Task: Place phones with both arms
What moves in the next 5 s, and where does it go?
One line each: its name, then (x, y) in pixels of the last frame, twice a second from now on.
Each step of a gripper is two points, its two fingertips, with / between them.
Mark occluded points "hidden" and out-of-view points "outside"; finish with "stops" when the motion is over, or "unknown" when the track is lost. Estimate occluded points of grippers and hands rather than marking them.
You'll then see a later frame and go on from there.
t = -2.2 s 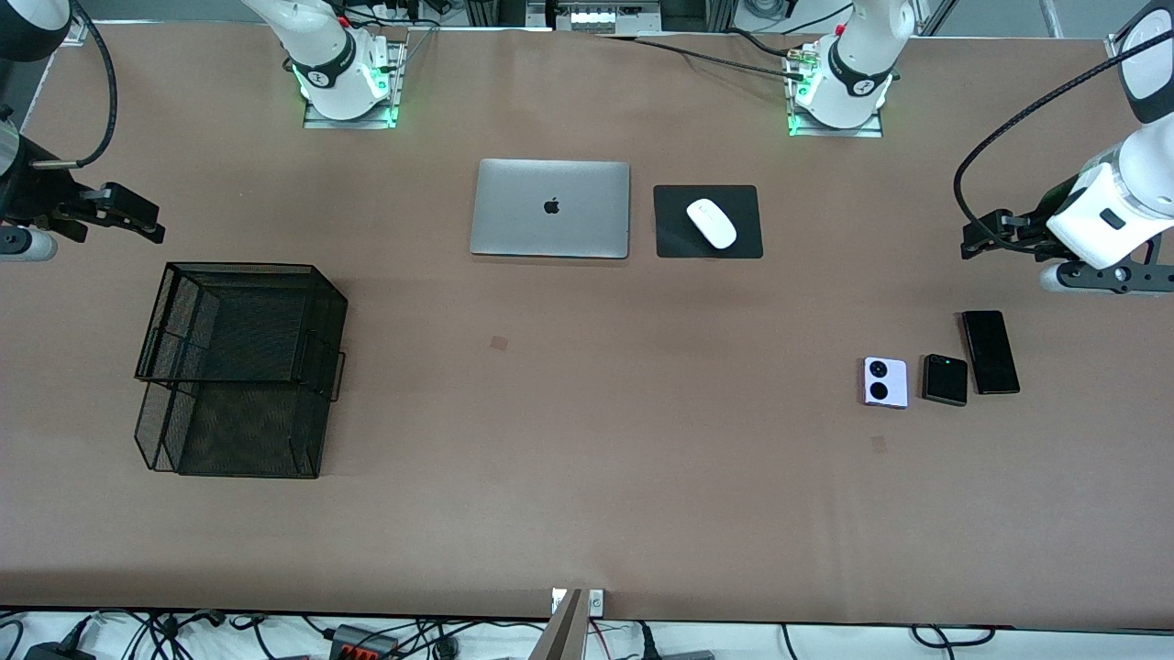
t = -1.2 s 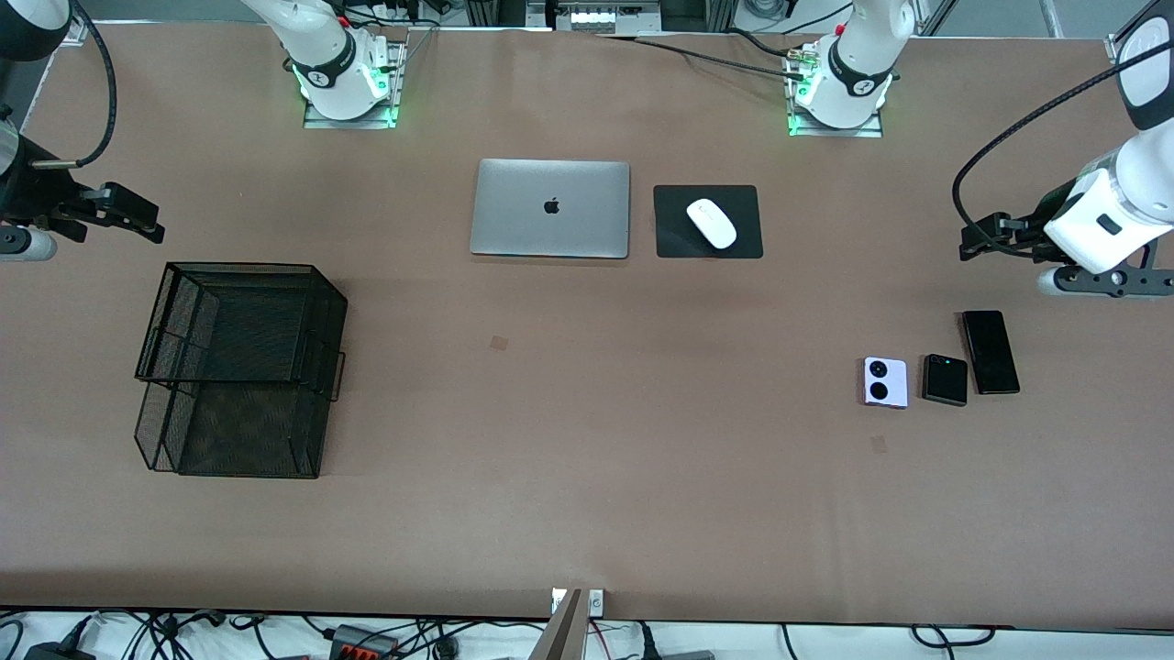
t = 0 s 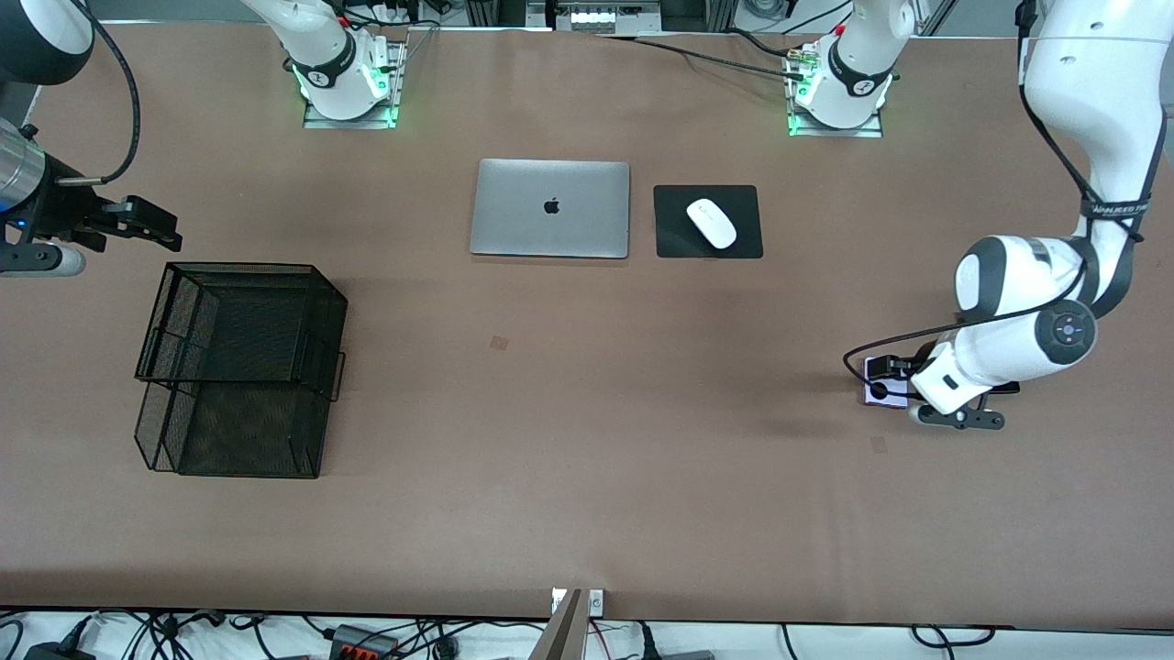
lilac folded flip phone: (886, 381) (886, 381) (886, 381) (886, 381) (886, 381) (882, 380) (761, 358) (667, 367) (575, 376) (518, 376) (519, 363)
robot's left gripper: (871, 375)/(921, 380) (867, 385)/(915, 391) (870, 385)/(915, 388) (860, 384)/(906, 387) (858, 385)/(903, 388) (857, 384)/(896, 387) (738, 364)/(780, 363) (594, 367)/(632, 351) (512, 395)/(542, 373) (495, 382)/(532, 377) (493, 363)/(532, 368)
robot's right gripper: (106, 246)/(175, 246) (108, 249)/(177, 249) (106, 249)/(175, 249) (95, 250)/(166, 249) (97, 251)/(168, 251) (105, 256)/(174, 256) (106, 257)/(175, 256) (115, 262)/(183, 262) (150, 279)/(215, 276) (192, 297)/(255, 290) (203, 303)/(266, 296)

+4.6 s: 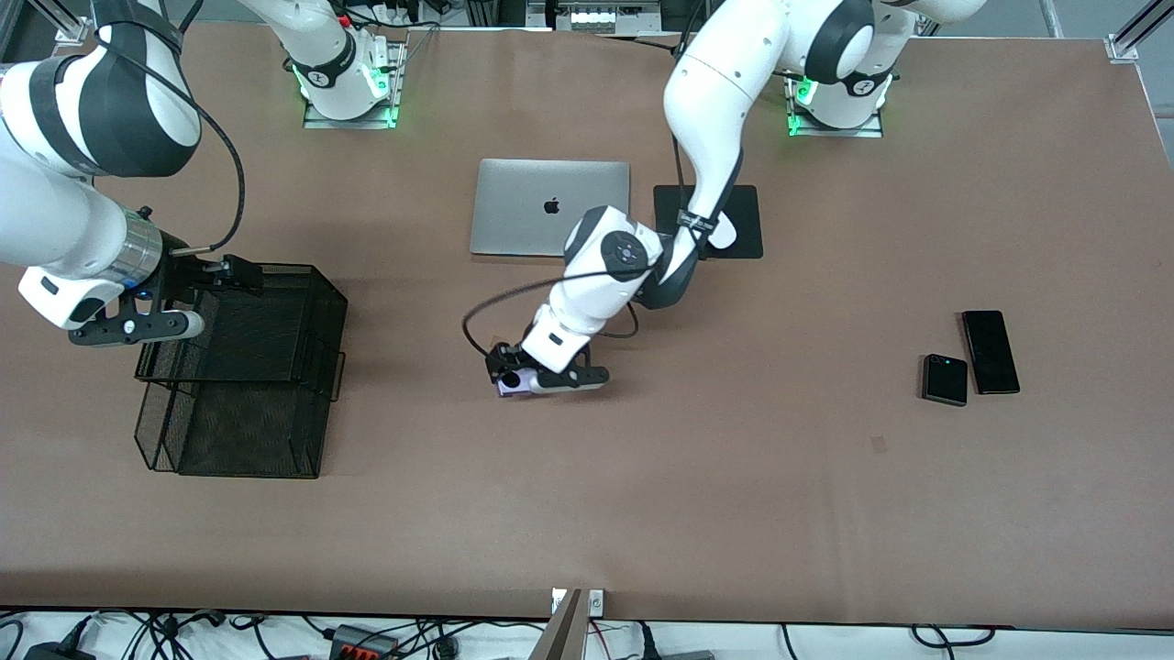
robot's left gripper: (492, 377)/(531, 374) (494, 363)/(533, 368) (494, 369)/(541, 375) (578, 417)/(628, 418) (756, 399)/(810, 413) (901, 386)/(954, 409) (933, 383)/(982, 405) (919, 378)/(964, 391) (919, 379)/(964, 392) (932, 378)/(976, 389) (920, 375)/(964, 387)
robot's right gripper: (194, 297)/(257, 291) (204, 303)/(266, 296) (207, 303)/(270, 295) (234, 316)/(296, 305) (355, 349)/(410, 328) (441, 368)/(493, 353) (483, 372)/(532, 364) (485, 372)/(533, 366) (494, 370)/(542, 364) stops

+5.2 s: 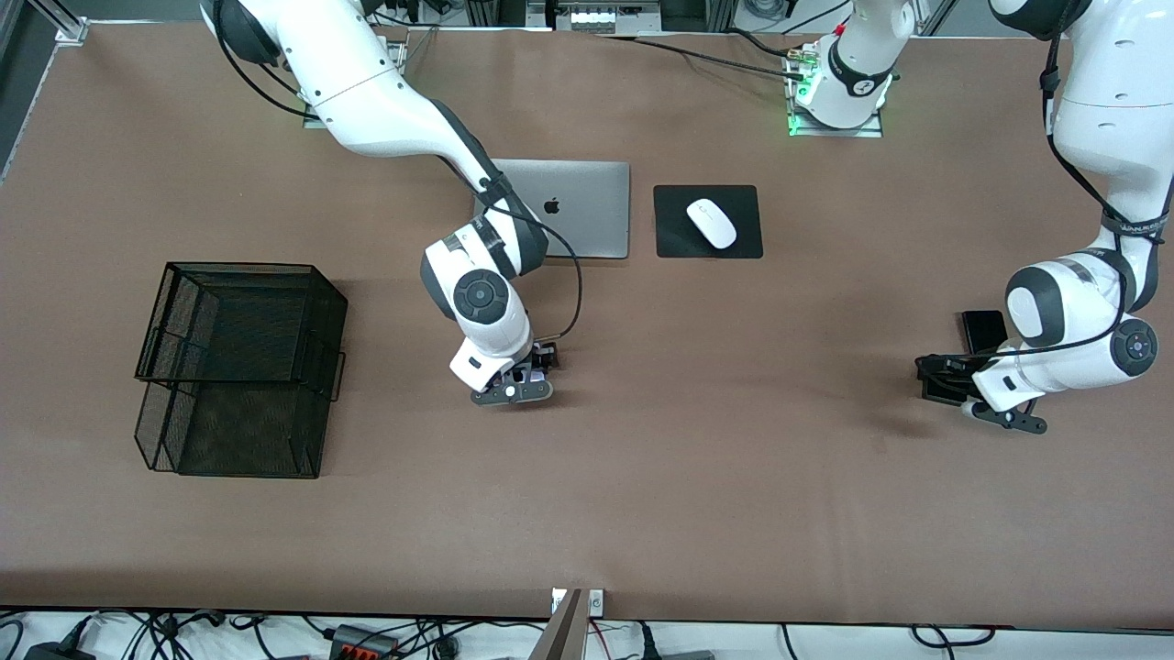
lilac folded flip phone: (517, 367) (512, 372) (368, 374) (269, 340) stops
black folded flip phone: (945, 379) (945, 379) (945, 379) (921, 376) (779, 371) (636, 366) (566, 384) (540, 390) (521, 362) (524, 354) (529, 357)
robot's left gripper: (920, 375)/(963, 386) (918, 376)/(962, 387) (923, 377)/(959, 388) (898, 373)/(933, 382) (760, 366)/(797, 366) (609, 373)/(643, 354) (550, 405)/(570, 373) (525, 413)/(547, 385) (495, 361)/(532, 359) (504, 353)/(543, 359) (505, 353)/(549, 360)
robot's right gripper: (501, 375)/(541, 370) (483, 384)/(527, 380) (332, 380)/(383, 379) (244, 343)/(293, 346) (236, 332)/(284, 335) (235, 332)/(282, 336) (230, 338)/(284, 345) (197, 347)/(257, 353) (215, 351)/(274, 355) (229, 359)/(287, 363) (291, 373)/(348, 371)

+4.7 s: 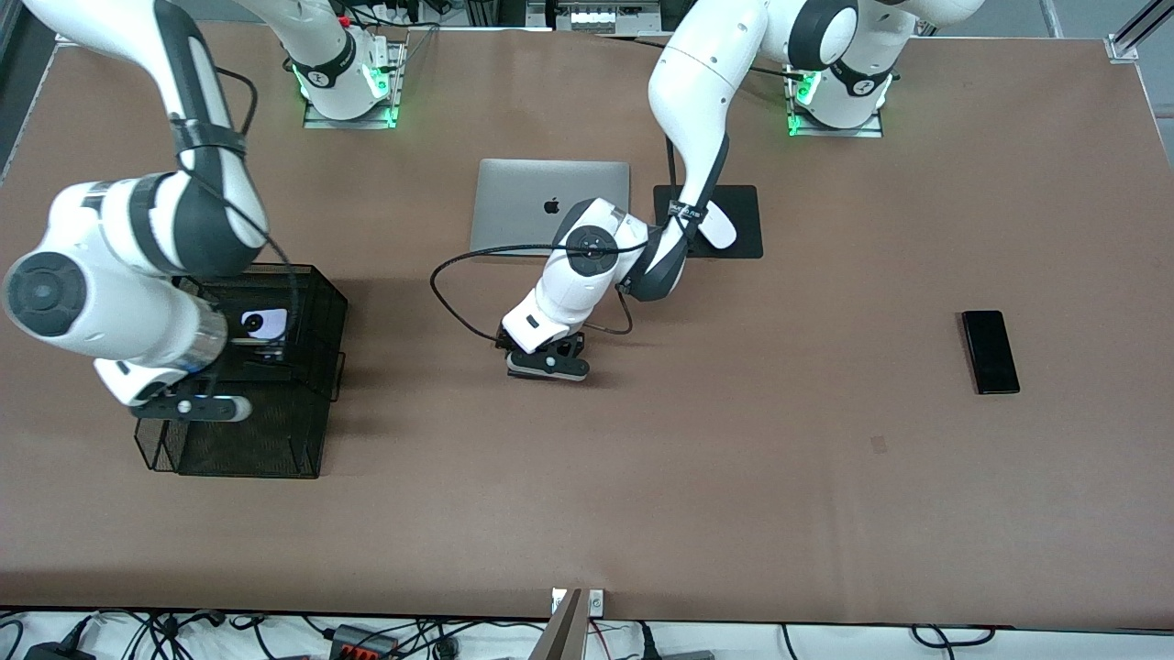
black folded flip phone: (528, 356) (529, 357) (530, 358) (530, 359) (530, 359) (530, 359) (530, 359) (530, 359) (514, 369) (433, 391) (305, 409)
robot's left gripper: (507, 353)/(545, 360) (503, 354)/(549, 361) (538, 384)/(588, 392) (657, 394)/(711, 408) (805, 385)/(853, 402) (914, 377)/(968, 398) (949, 366)/(1002, 383) (959, 359)/(1009, 368) (970, 354)/(1018, 359) (983, 350)/(1030, 351) (972, 349)/(1017, 350)
robot's right gripper: (243, 363)/(301, 365) (305, 379)/(362, 375) (334, 390)/(390, 385) (398, 387)/(452, 381) (473, 375)/(522, 375) (504, 365)/(551, 367) (507, 362)/(554, 364) (510, 363)/(551, 365) (503, 368)/(542, 371) (411, 393)/(456, 399) (274, 413)/(320, 415)

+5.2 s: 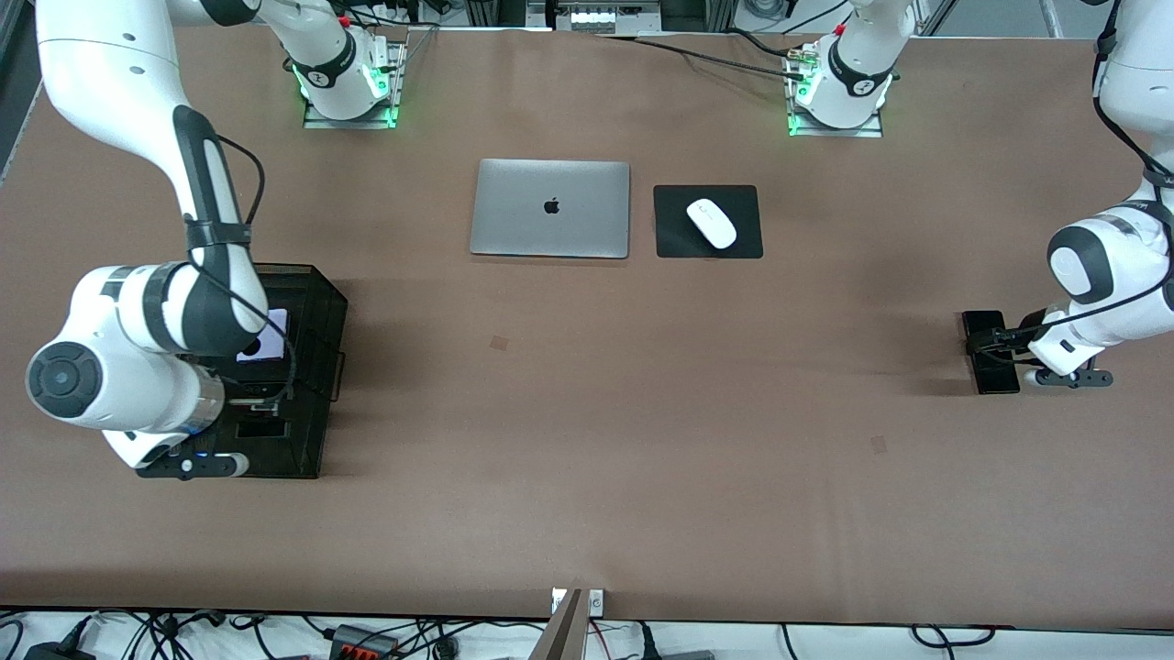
long black smartphone: (991, 352) (991, 352) (991, 352) (976, 348) (871, 351) (739, 347) (631, 368) (568, 381) (527, 380) (524, 372) (526, 370)
robot's left gripper: (969, 349)/(1013, 350) (965, 348)/(1009, 349) (967, 349)/(1003, 350) (955, 345)/(990, 346) (853, 350)/(888, 347) (717, 351)/(748, 334) (614, 377)/(640, 349) (542, 400)/(569, 377) (504, 375)/(541, 375) (499, 354)/(537, 361) (504, 362)/(543, 369)
robot's right gripper: (242, 415)/(287, 415) (219, 422)/(266, 421) (216, 428)/(262, 427) (218, 428)/(267, 427) (201, 427)/(259, 426) (166, 401)/(228, 402) (167, 395)/(228, 397) (166, 395)/(227, 397) (180, 396)/(240, 396) (181, 396)/(242, 396) (198, 397)/(258, 395)

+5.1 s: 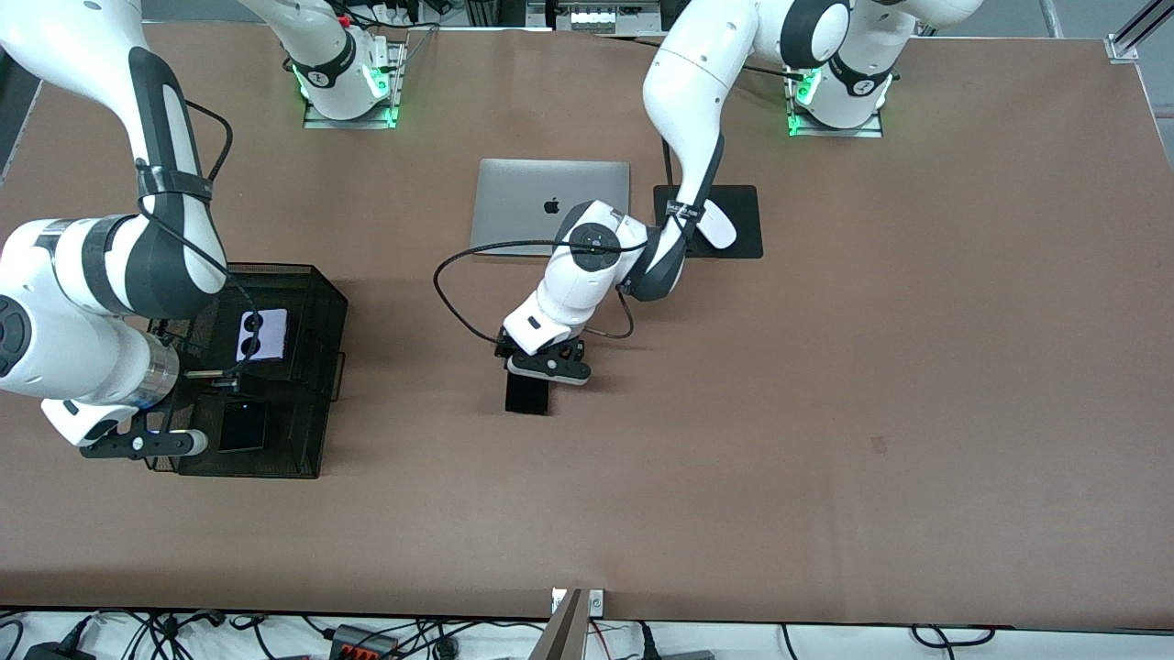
robot's left gripper: (505, 364)/(545, 371) (501, 366)/(548, 374) (567, 408)/(619, 416) (696, 412)/(749, 423) (822, 376)/(881, 386) (911, 349)/(970, 349) (975, 305)/(1039, 302) (952, 286)/(1019, 282) (942, 284)/(1009, 281) (942, 284)/(1010, 281) (930, 279)/(999, 278)
robot's right gripper: (198, 397)/(259, 395) (227, 397)/(287, 393) (289, 394)/(348, 383) (390, 399)/(443, 383) (446, 384)/(497, 372) (468, 378)/(517, 365) (481, 375)/(530, 363) (497, 369)/(545, 360) stops

